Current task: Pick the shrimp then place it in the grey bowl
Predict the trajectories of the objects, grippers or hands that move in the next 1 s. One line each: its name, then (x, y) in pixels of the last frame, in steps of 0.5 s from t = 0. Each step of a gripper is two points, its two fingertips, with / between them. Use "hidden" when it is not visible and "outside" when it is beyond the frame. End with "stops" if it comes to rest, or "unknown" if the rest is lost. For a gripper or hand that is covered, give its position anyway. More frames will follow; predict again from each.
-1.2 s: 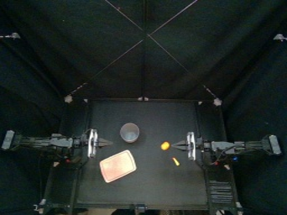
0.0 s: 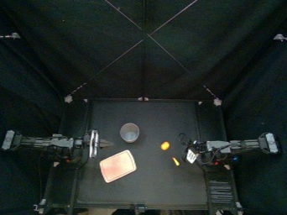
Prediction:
right gripper: (183, 160)/(183, 160) (182, 164)/(180, 161) (180, 165)/(174, 158)

